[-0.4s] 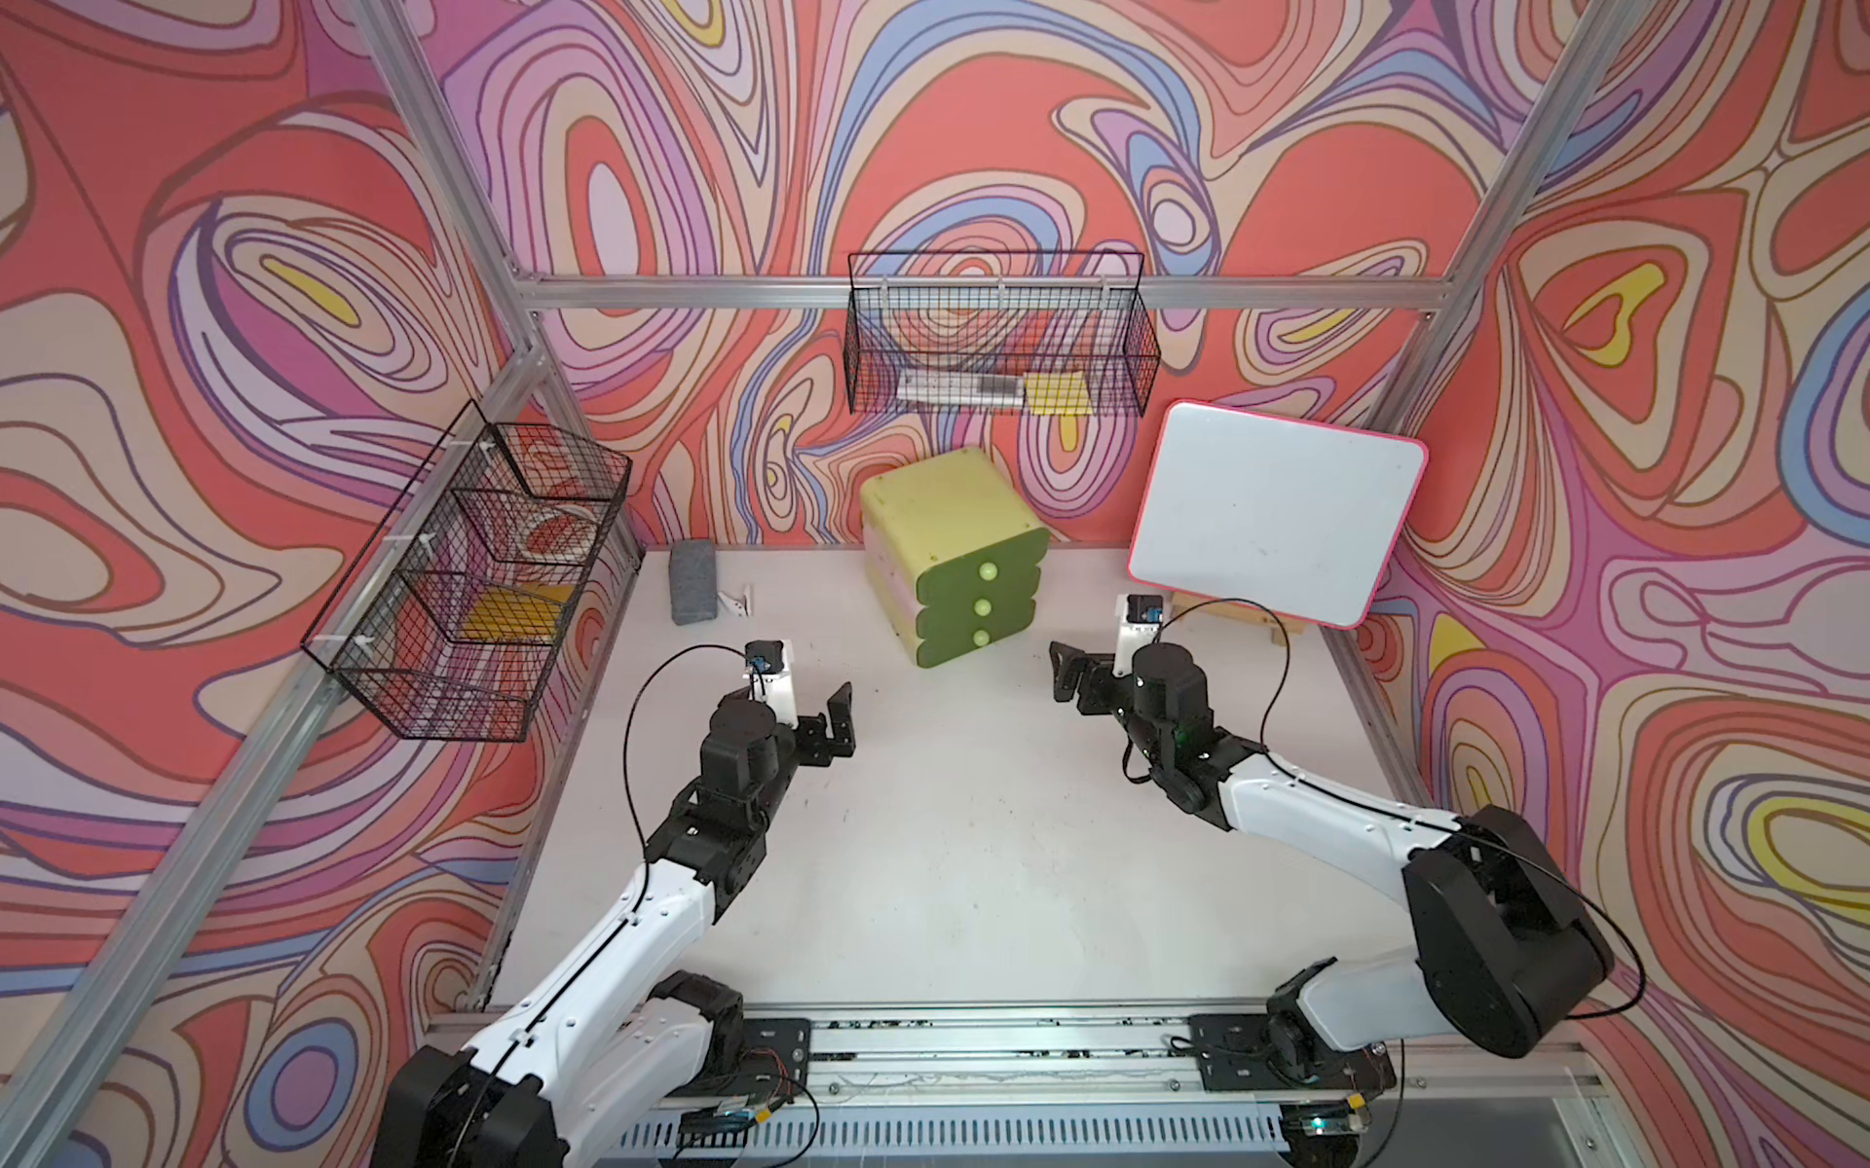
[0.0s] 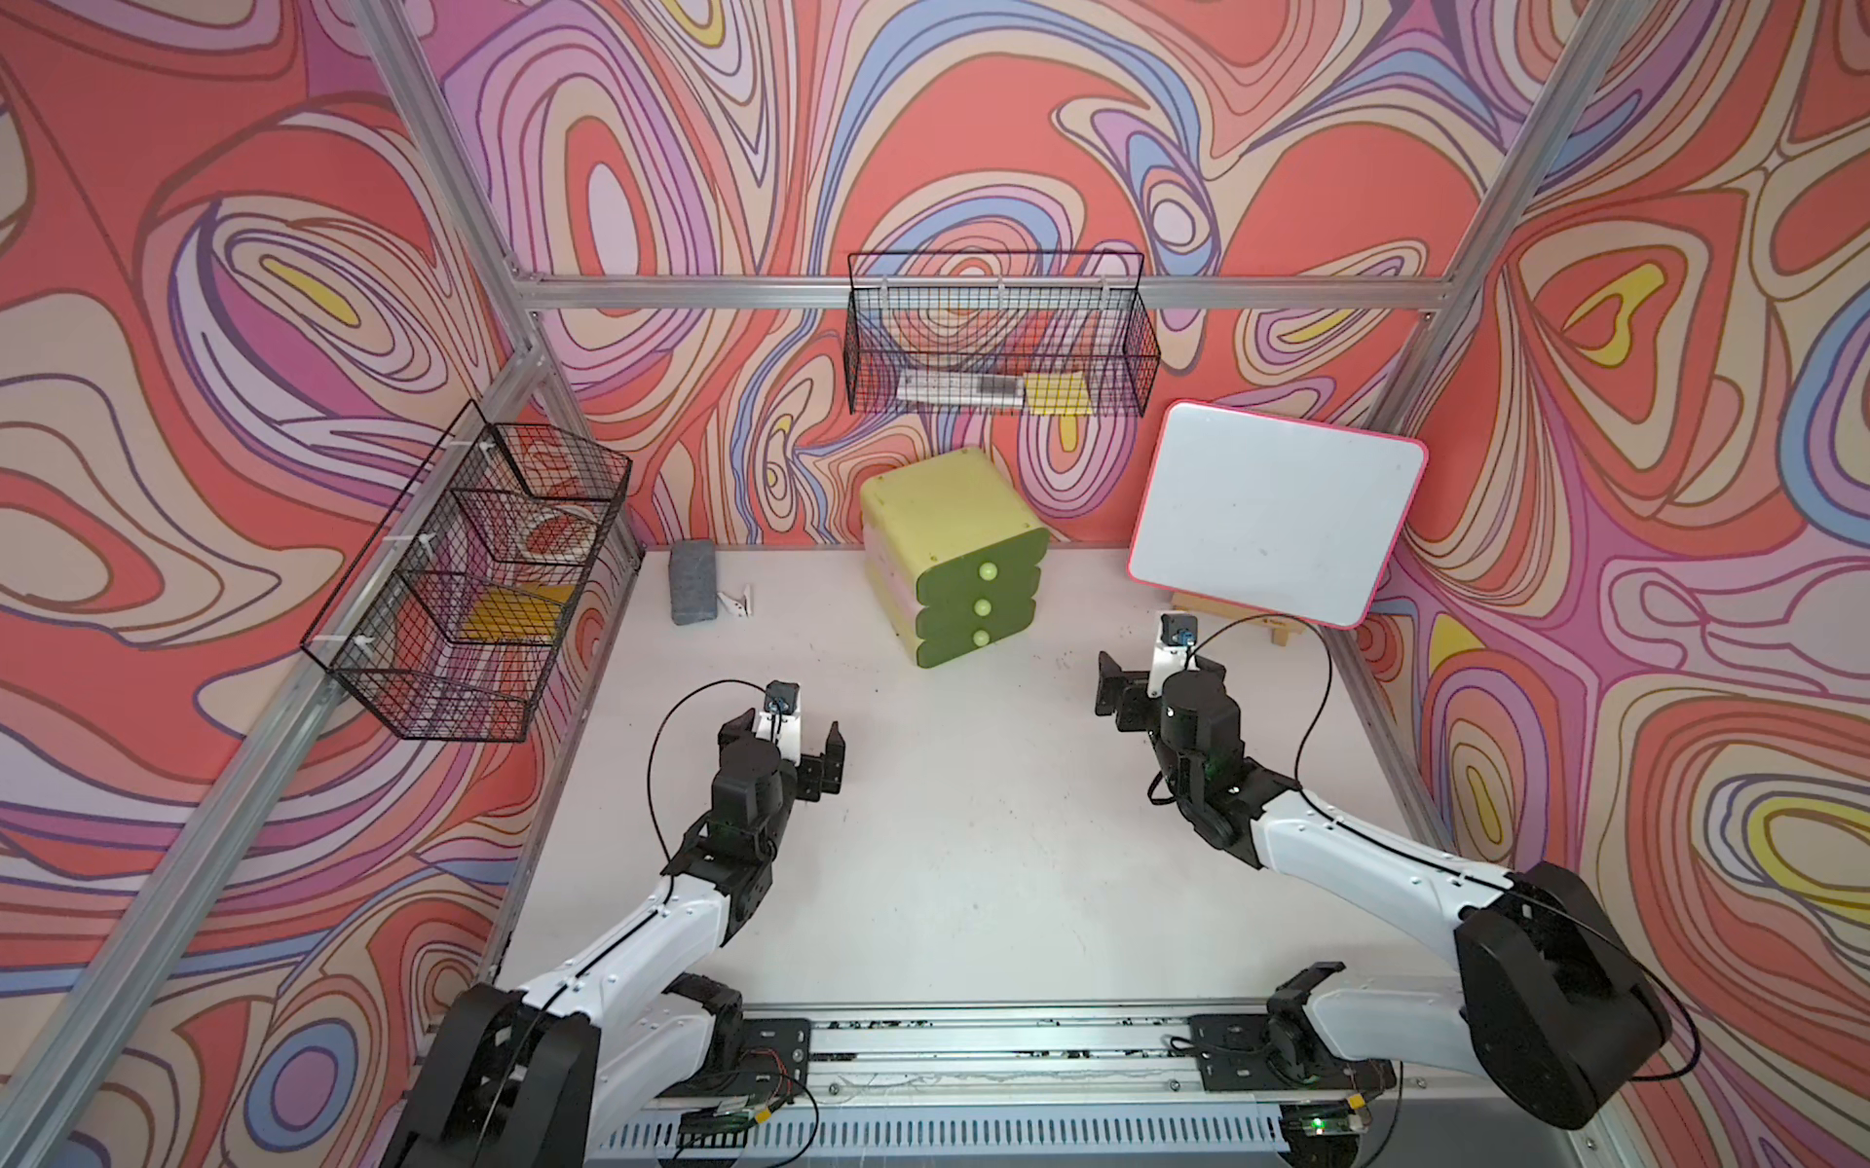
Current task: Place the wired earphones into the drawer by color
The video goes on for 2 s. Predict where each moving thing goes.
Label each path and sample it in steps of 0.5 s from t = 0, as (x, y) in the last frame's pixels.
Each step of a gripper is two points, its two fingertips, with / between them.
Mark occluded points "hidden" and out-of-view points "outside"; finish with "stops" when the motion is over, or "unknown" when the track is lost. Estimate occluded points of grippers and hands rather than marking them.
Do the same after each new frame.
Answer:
robot's left gripper: (759, 713)/(834, 725) (724, 719)/(795, 723) (729, 698)/(799, 701) stops
robot's right gripper: (1104, 656)/(1181, 655) (1175, 658)/(1253, 667) (1181, 668)/(1255, 676) stops

